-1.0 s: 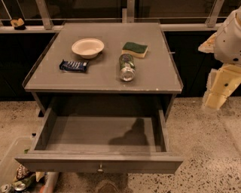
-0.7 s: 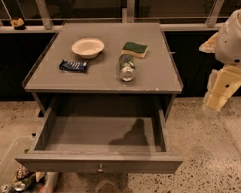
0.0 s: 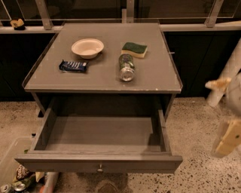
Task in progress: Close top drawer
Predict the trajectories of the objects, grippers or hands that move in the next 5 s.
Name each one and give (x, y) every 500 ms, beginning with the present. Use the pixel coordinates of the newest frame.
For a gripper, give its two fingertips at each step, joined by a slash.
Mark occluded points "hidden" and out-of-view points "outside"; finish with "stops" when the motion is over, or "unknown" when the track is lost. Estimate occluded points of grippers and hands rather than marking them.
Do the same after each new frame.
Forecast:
robot gripper: (206, 85)/(216, 156) (195, 121)/(205, 175) (185, 157)/(194, 191) (185, 157)/(194, 191) (185, 157)/(194, 191) (185, 158)/(194, 191) (185, 159)/(195, 191) (192, 167)/(202, 191) (200, 170)/(210, 191) (183, 167)/(193, 191) (158, 168)/(169, 191)

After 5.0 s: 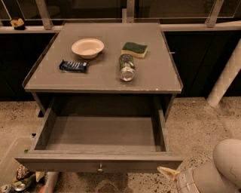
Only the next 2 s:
gray wooden drawer: (101, 138) (101, 138) (101, 138) (103, 129) (104, 116)
robot gripper: (158, 168)/(169, 191) (156, 168)/(168, 191) (152, 168)/(164, 191) (152, 155)/(163, 189) (150, 132)/(160, 178)

